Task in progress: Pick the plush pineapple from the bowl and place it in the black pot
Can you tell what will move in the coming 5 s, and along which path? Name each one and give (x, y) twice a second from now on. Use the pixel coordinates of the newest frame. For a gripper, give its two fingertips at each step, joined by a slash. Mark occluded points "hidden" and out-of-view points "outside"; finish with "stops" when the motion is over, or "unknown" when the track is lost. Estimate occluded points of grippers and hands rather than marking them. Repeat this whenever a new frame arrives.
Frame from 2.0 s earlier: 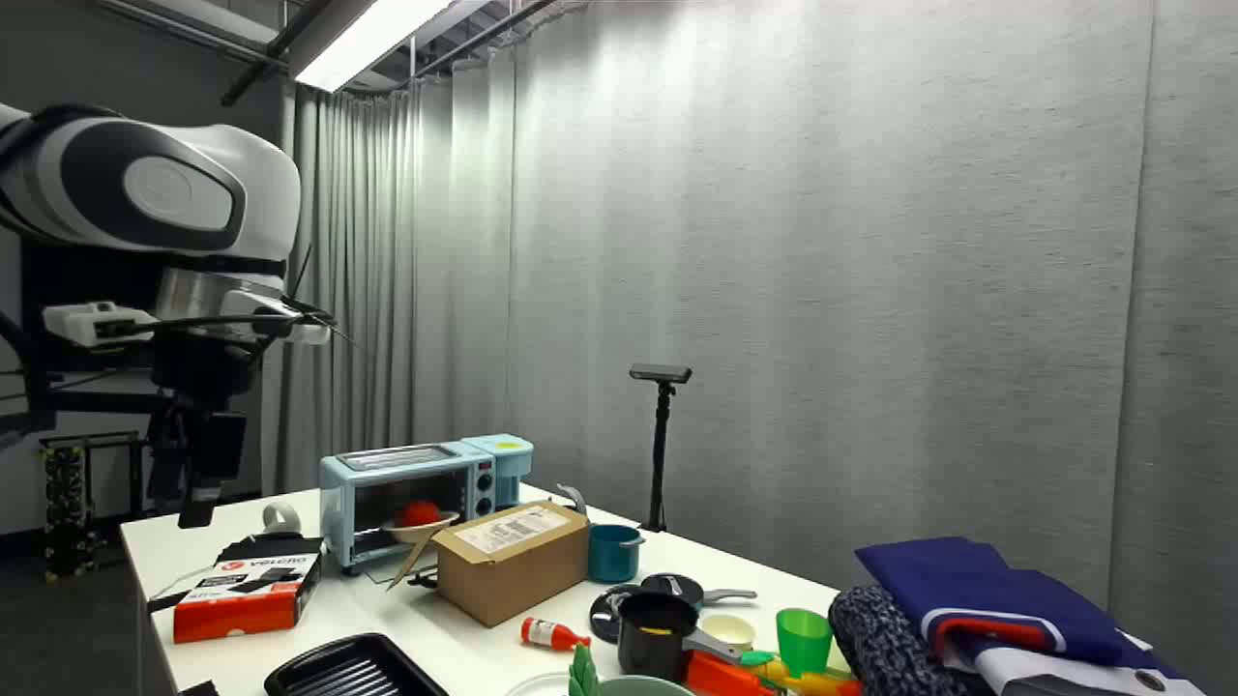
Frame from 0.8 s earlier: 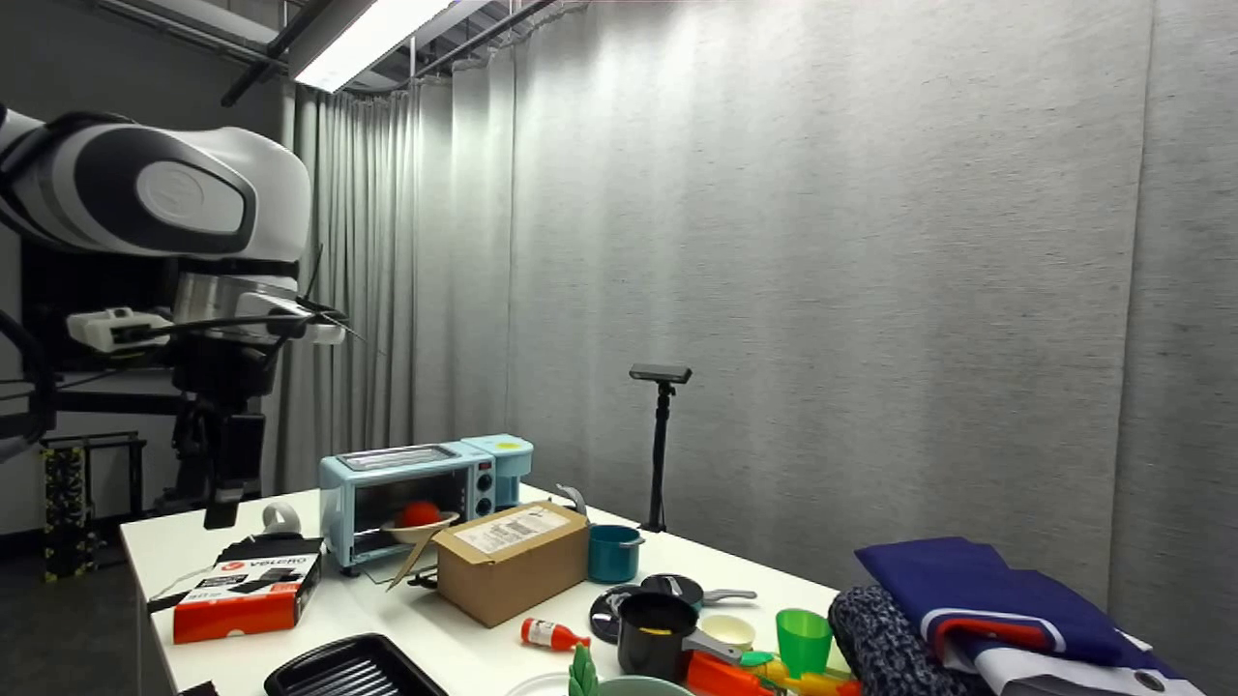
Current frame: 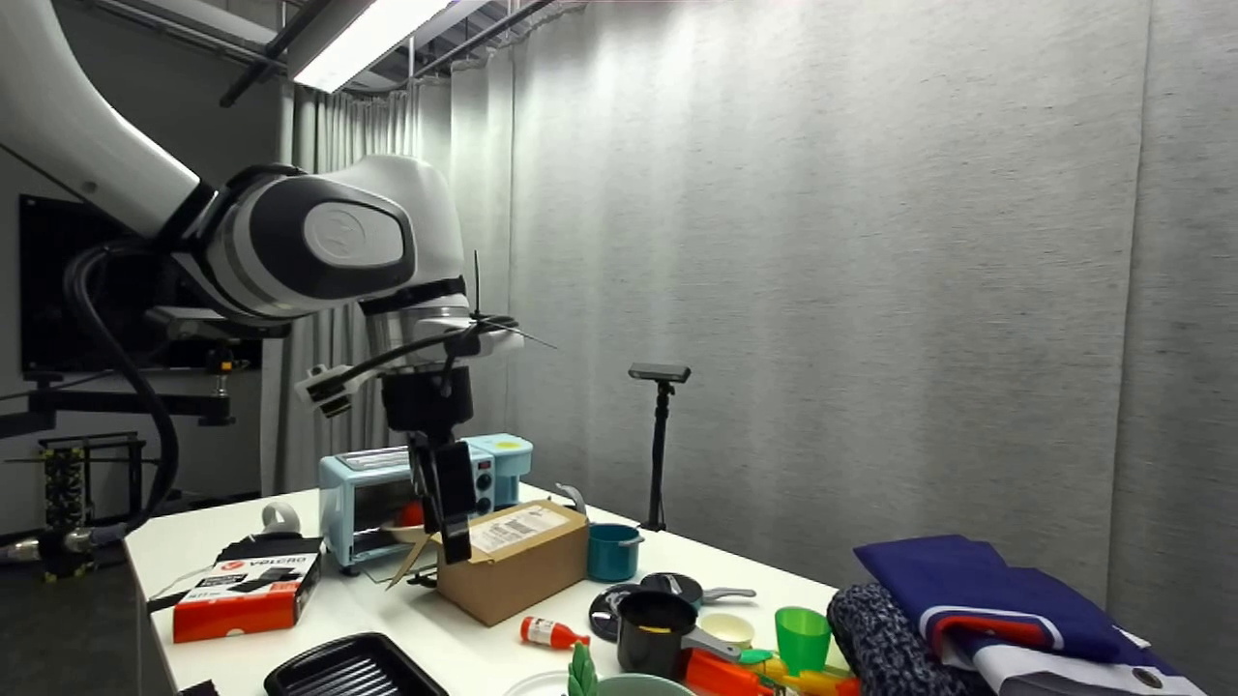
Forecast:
gripper: (460, 558)/(439, 531) (455, 557)/(434, 532) (503, 607)/(496, 568) outside/(581, 645) outside/(609, 676) outside/(619, 680) outside/(612, 677) outside/(604, 660) outside/(657, 669) outside/(652, 678) outside

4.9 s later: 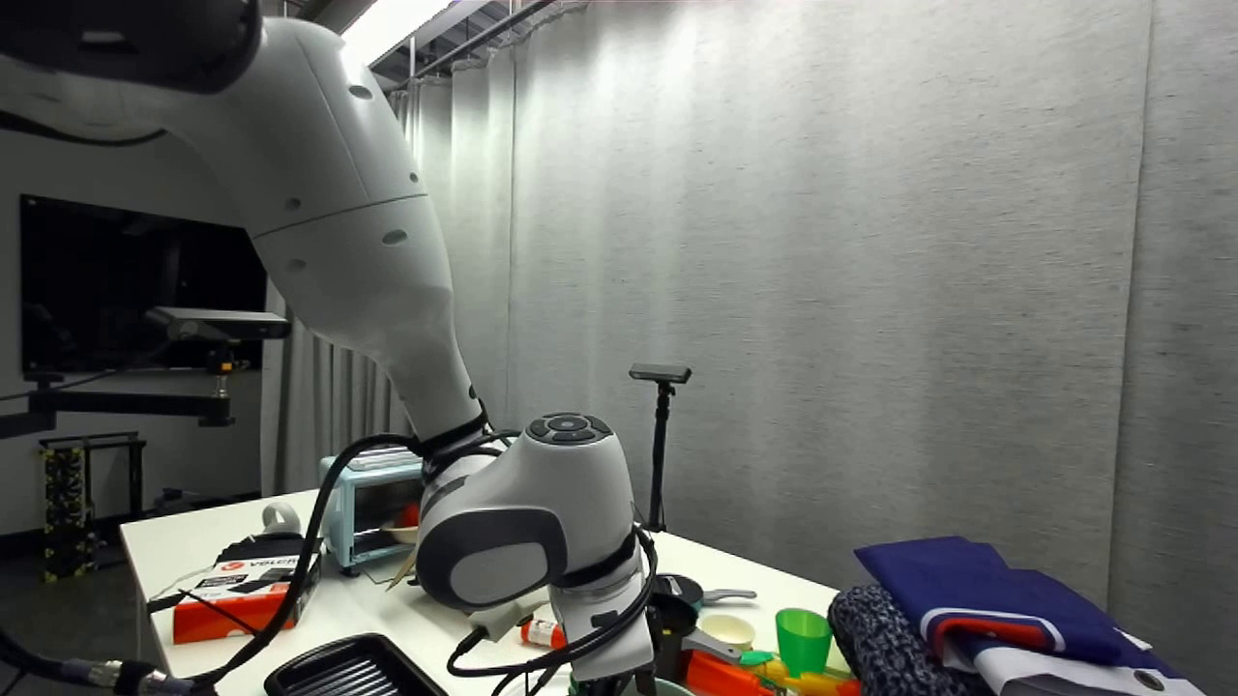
plush pineapple: (588, 684) hidden (634, 692) (646, 656) (665, 596) (674, 570) (672, 582) (660, 582) (649, 582) (649, 590) (646, 607)
gripper: outside outside outside (660, 669)/(665, 654) (667, 578)/(670, 565) (668, 583)/(670, 569) (658, 596)/(661, 583) (662, 594)/(663, 581) (643, 601)/(644, 588) (649, 602)/(649, 562) (675, 538)/(669, 487)

